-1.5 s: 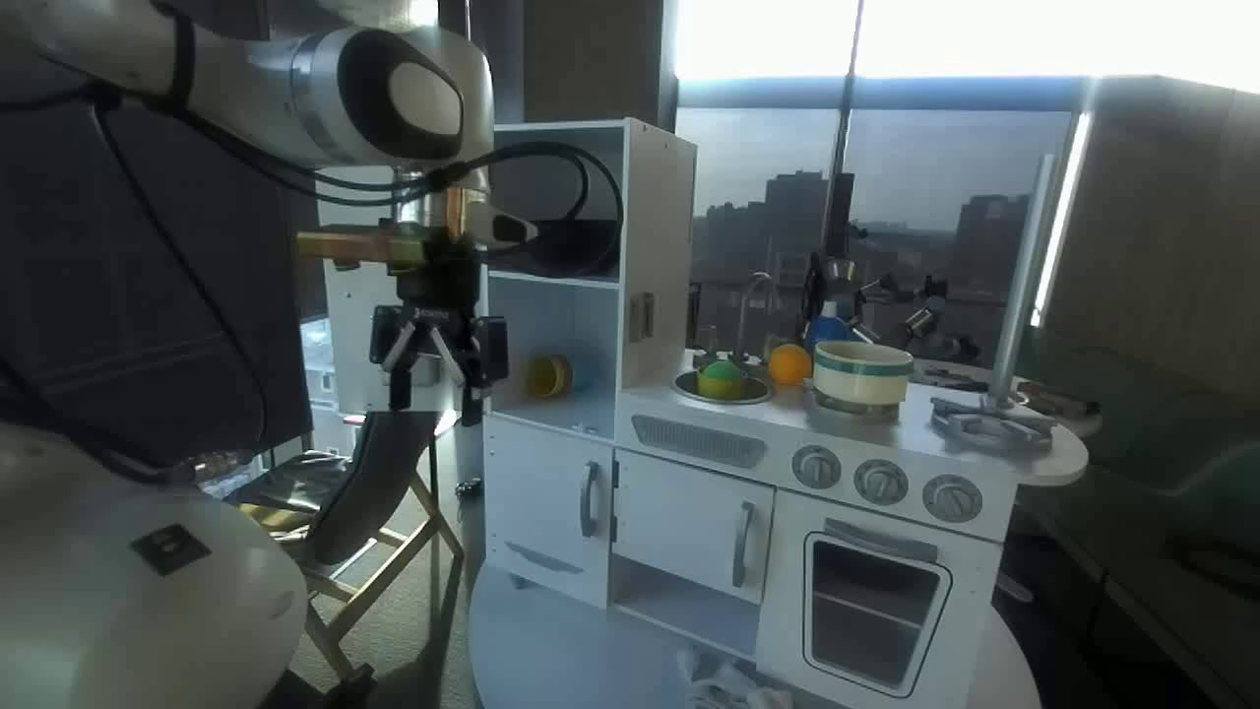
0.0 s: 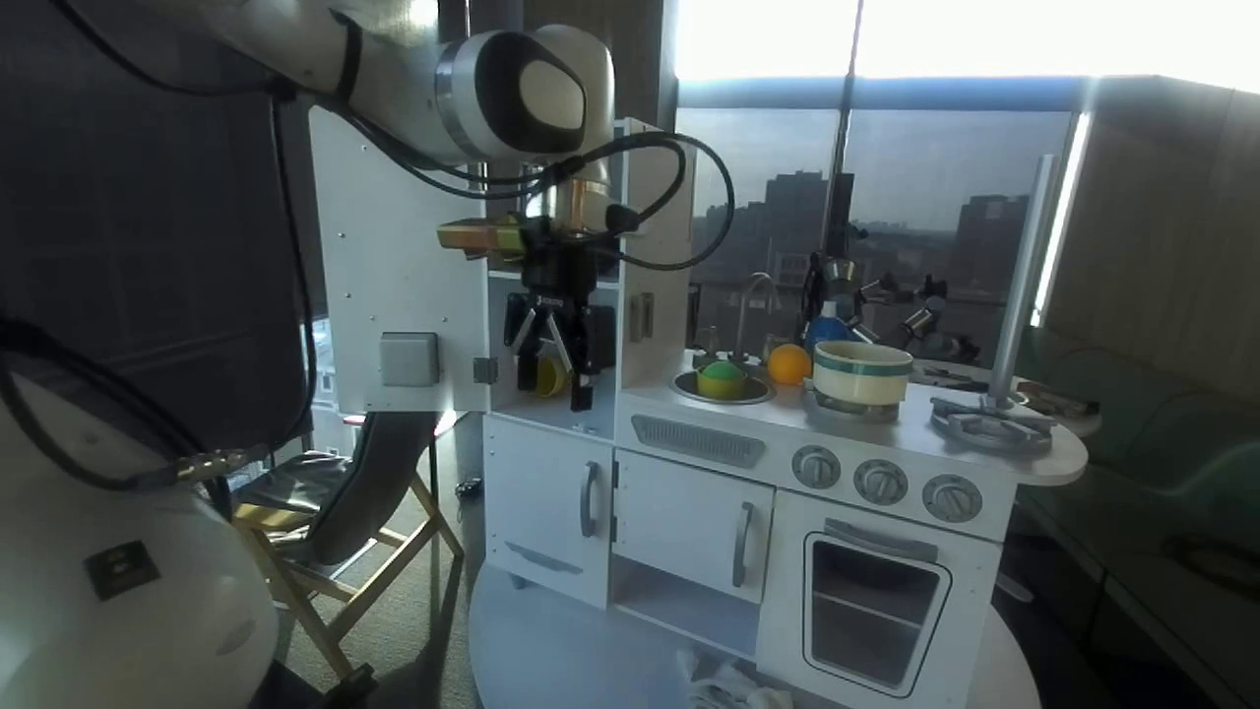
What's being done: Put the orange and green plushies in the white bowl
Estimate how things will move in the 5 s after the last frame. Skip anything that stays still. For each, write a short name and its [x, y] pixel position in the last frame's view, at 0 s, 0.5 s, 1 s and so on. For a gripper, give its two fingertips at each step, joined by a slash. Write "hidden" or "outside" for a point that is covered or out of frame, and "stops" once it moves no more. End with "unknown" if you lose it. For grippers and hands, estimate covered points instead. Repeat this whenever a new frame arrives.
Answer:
gripper: [583, 410]/[531, 393] [673, 367]/[630, 354] [742, 372]/[699, 365] [739, 367]/[697, 359] [741, 386]/[702, 377] [764, 370]/[732, 359] [756, 369]/[732, 353] [774, 368]/[752, 352] [794, 345]/[775, 327] [796, 345]/[777, 327] [791, 369]/[772, 352]

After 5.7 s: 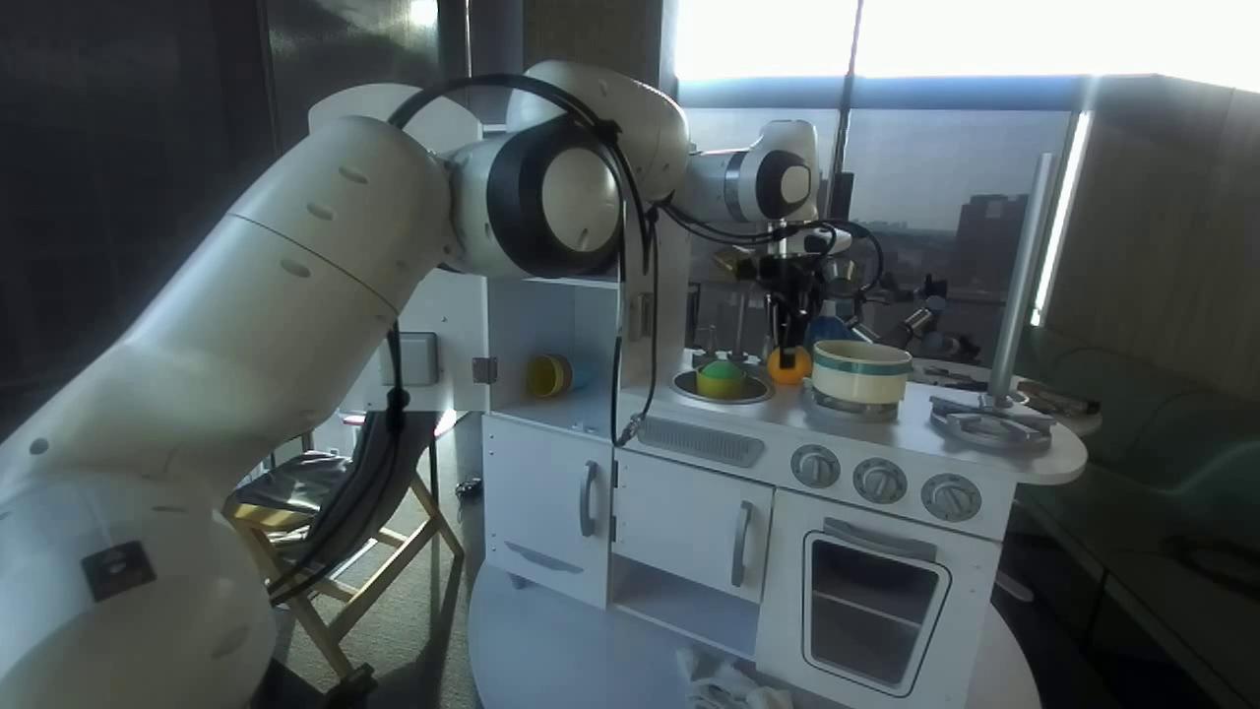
orange plush ball: [790, 364] [792, 346] [810, 308] [838, 313] [844, 349] [854, 360] stops
gripper: [788, 369]/[781, 362] [788, 352]/[785, 349] [810, 301]/[806, 299] [835, 316]/[831, 315] [838, 351]/[834, 348] [846, 339]/[833, 329] [795, 294]/[778, 272] [692, 306]/[683, 283] [679, 347]/[672, 325] [702, 361]/[697, 340] [725, 372]/[720, 354]

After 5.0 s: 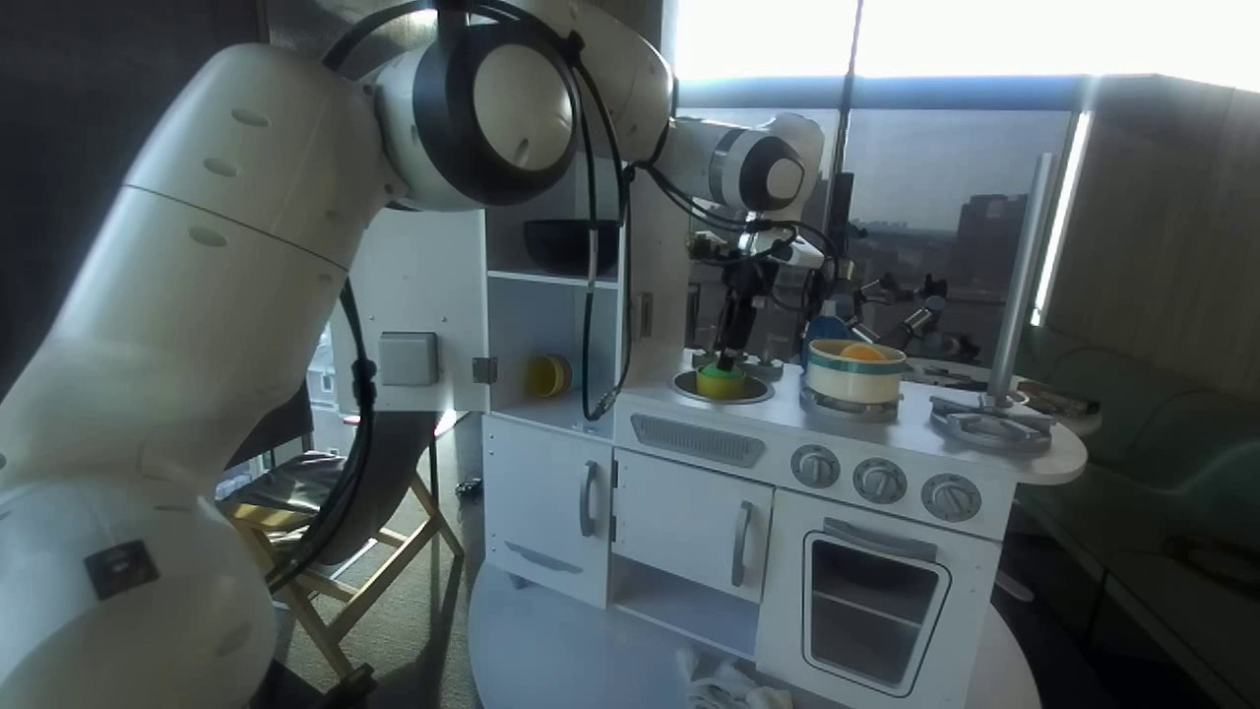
green plush ball: [722, 378] [722, 378] [722, 378] [722, 377] [731, 366] [767, 338] [812, 315] [841, 321] [836, 327] [836, 335] [844, 338]
gripper: [725, 372]/[720, 354] [732, 369]/[726, 352] [732, 378]/[727, 365] [730, 374]/[729, 372] [739, 365]/[738, 364] [766, 321]/[766, 319] [828, 305]/[828, 303] [854, 311]/[855, 309] [845, 319]/[846, 316] [842, 324]/[847, 308] [839, 312]/[846, 290]

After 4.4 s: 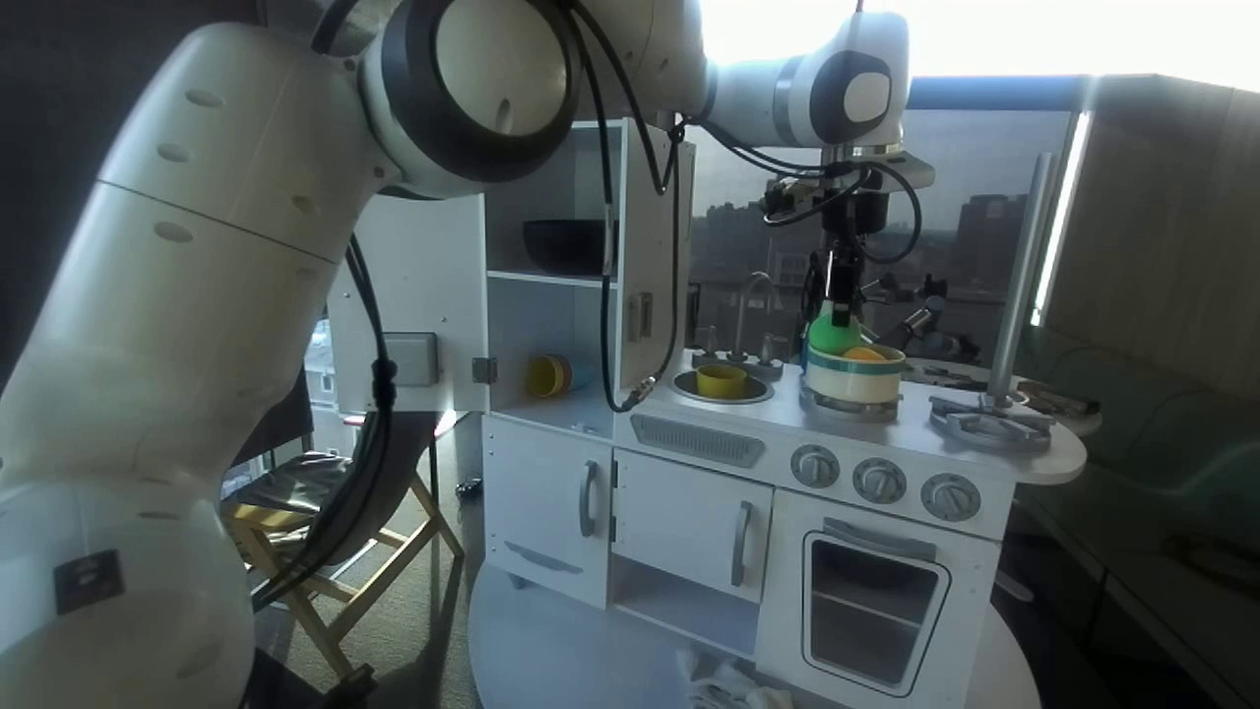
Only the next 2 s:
gripper: [842, 327]/[846, 314] [840, 311]/[846, 289] [836, 317]/[844, 294] [837, 299]/[847, 274] [815, 264]/[822, 240]

